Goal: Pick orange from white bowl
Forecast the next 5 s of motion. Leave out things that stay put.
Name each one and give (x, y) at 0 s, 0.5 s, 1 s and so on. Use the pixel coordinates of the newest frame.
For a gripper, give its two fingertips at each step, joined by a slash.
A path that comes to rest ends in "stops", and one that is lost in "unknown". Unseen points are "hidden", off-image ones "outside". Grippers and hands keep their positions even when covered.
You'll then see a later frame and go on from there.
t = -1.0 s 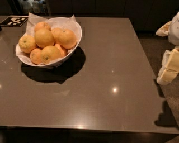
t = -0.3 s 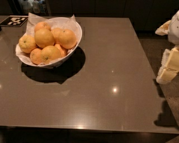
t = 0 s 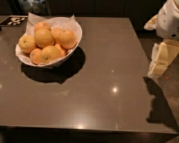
robot gripper: (152, 76)/(146, 27) (139, 67)/(130, 20) (128, 62)/(117, 15) (117, 55)/(104, 7) (102, 46)/(93, 3) (88, 40)/(85, 3) (81, 38)/(81, 6) (75, 36)/(78, 9) (70, 36)/(75, 13) (65, 38)/(72, 17) (63, 39)/(72, 19)

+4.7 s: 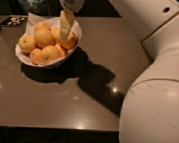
orange: (67, 39) (67, 39) (67, 39) (67, 39) (67, 39) (67, 39) (67, 39) (68, 39) (68, 39) (69, 36) (73, 29)
robot gripper: (63, 39)/(71, 18) (63, 39)/(72, 19) (64, 39)/(74, 20) (63, 40)/(72, 22) (63, 42)/(71, 24) (64, 45)/(71, 27) (66, 47)/(72, 30) (66, 48)/(71, 30) (67, 48)/(71, 31) (68, 46)/(72, 30) (72, 40)/(75, 24)

